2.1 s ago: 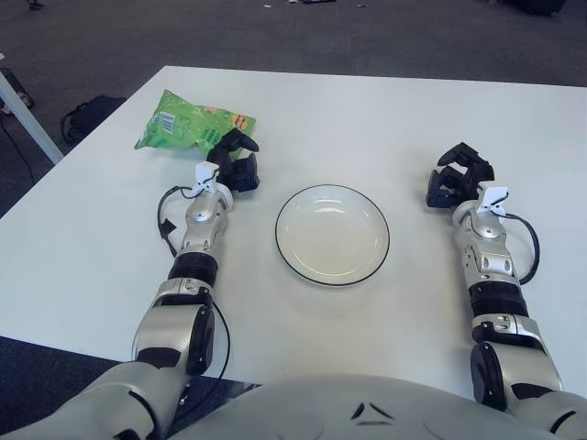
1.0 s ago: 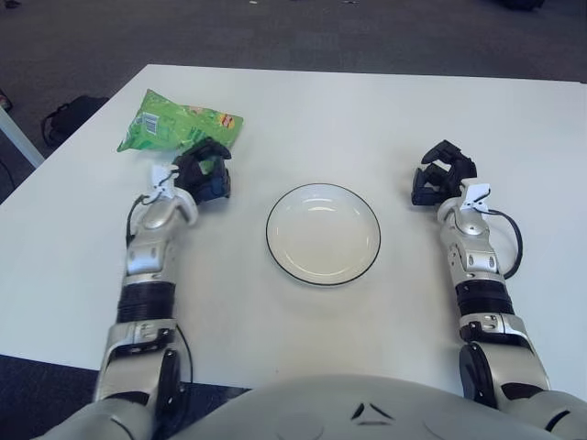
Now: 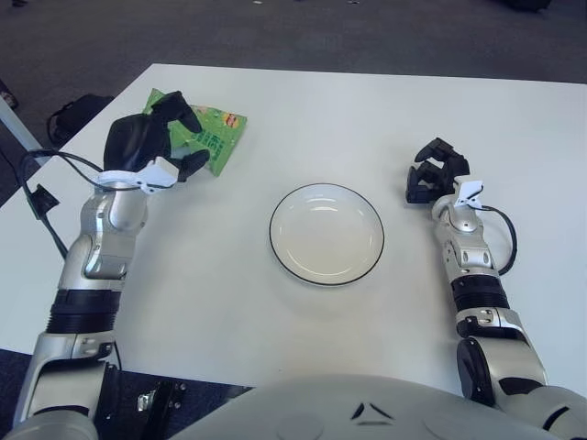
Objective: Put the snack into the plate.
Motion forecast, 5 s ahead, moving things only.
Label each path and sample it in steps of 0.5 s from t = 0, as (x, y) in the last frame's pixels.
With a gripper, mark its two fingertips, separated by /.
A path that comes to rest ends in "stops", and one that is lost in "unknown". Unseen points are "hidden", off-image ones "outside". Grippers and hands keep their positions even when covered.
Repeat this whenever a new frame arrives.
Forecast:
green chip bag: (185, 129) (185, 129) (185, 129) (185, 129) (185, 131) (182, 137) (176, 141) (170, 145) (162, 146) (176, 133) (217, 96)
left gripper: (208, 154)/(200, 130) (200, 141)/(197, 93) (191, 140)/(212, 92) (178, 147)/(227, 93) (186, 177)/(222, 121) (196, 181)/(220, 123) (200, 176)/(209, 122) (203, 171)/(198, 122) (193, 167)/(196, 120) (199, 143)/(212, 106) (227, 112)/(251, 70)
right gripper: (412, 167)/(415, 161) (411, 167)/(415, 161) (410, 167)/(413, 161) (410, 168)/(413, 162) (409, 168)/(411, 161) (406, 170)/(408, 163) (404, 173)/(406, 166) (402, 176)/(403, 168) (400, 178)/(400, 170) (400, 179)/(399, 171) (398, 179)/(395, 171)

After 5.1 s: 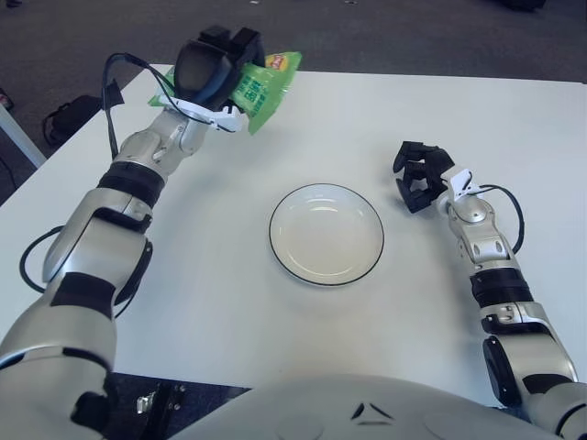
green chip bag: (227, 87) (249, 99) (287, 145) (325, 191) (326, 205) (327, 220) (330, 222) (333, 221) stops
left gripper: (233, 105)/(260, 62) (247, 119)/(283, 82) (269, 158)/(316, 137) (291, 197)/(348, 192) (295, 217)/(353, 212) (300, 236)/(358, 233) (302, 248)/(372, 230) (303, 257)/(387, 222) (295, 261)/(395, 211) (273, 240)/(389, 184) (250, 183)/(365, 124)

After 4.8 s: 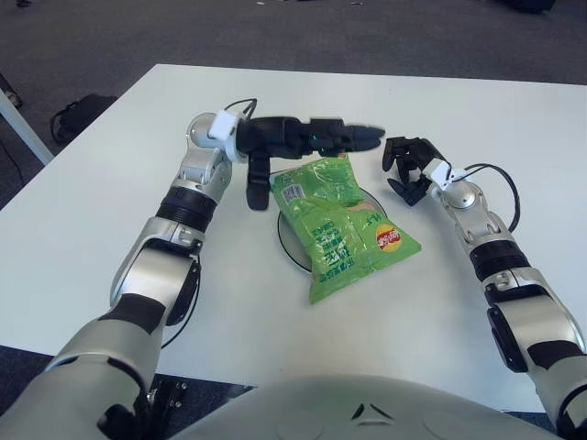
left gripper: (259, 209)/(382, 141) (236, 144)/(340, 98) (220, 108)/(283, 63) (216, 92)/(251, 55) (206, 101)/(220, 83) (223, 131)/(228, 119) (234, 145)/(239, 136) (242, 154)/(249, 148) (246, 158)/(252, 152) (248, 158)/(254, 153) (241, 154)/(247, 147)
right gripper: (387, 179)/(384, 170) (386, 180)/(383, 170) (390, 181)/(388, 173) (387, 181)/(384, 172) (387, 181)/(384, 172) (394, 173)/(394, 164) (411, 168)/(412, 161) (430, 164)/(432, 159) (433, 163)/(436, 159) stops

